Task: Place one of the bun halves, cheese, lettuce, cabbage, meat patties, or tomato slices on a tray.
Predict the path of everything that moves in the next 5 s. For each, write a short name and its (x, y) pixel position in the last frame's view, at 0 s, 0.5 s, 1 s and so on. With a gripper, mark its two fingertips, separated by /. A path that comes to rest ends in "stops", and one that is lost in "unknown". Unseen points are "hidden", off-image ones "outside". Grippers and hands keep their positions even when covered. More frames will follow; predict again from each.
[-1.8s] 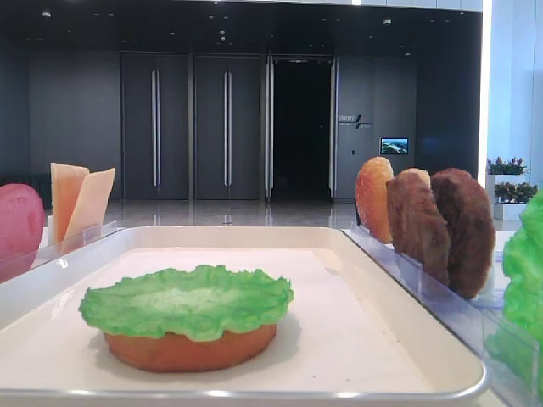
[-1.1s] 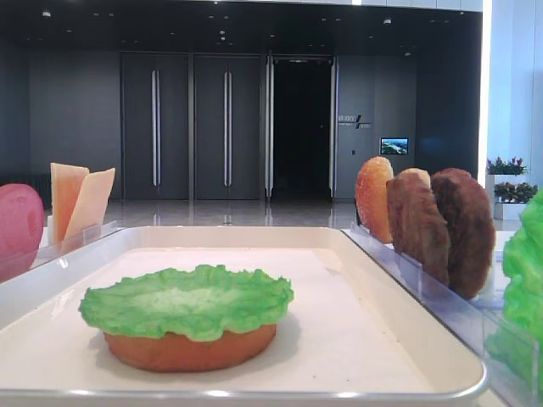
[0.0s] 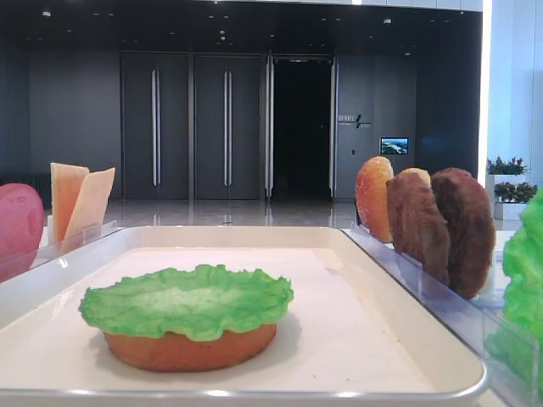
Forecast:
red tomato slice: (7, 235) (7, 235) (7, 235) (7, 235) (7, 235) (7, 235) (7, 235) (8, 234) (9, 232) (15, 188) (74, 141)
black robot gripper: outside outside outside (12, 102)/(0, 102) (23, 125)/(0, 125) (43, 166)/(0, 166) (49, 196)/(0, 196) (28, 204)/(0, 203) (9, 209)/(0, 208) (14, 162)/(2, 161) (70, 109)/(47, 109)

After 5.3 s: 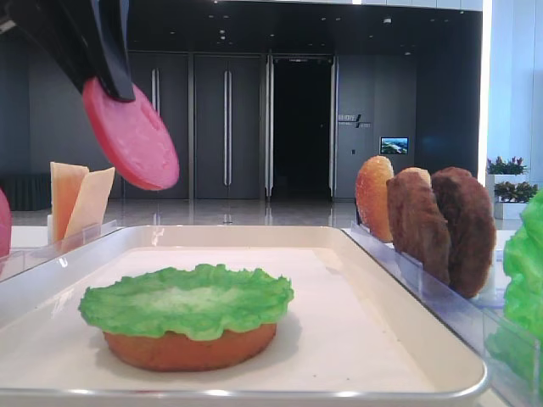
red tomato slice: (131, 133) (194, 168) (206, 202) (215, 230) (214, 243) (204, 264) (189, 289) stops
black robot gripper: (124, 99)/(97, 100) (180, 131)/(154, 143) (191, 164)/(165, 177) (202, 190)/(172, 206) (209, 198)/(168, 220) (205, 192)/(141, 230) (189, 173)/(96, 231) (112, 106)/(21, 146) (47, 59)/(0, 85) outside outside

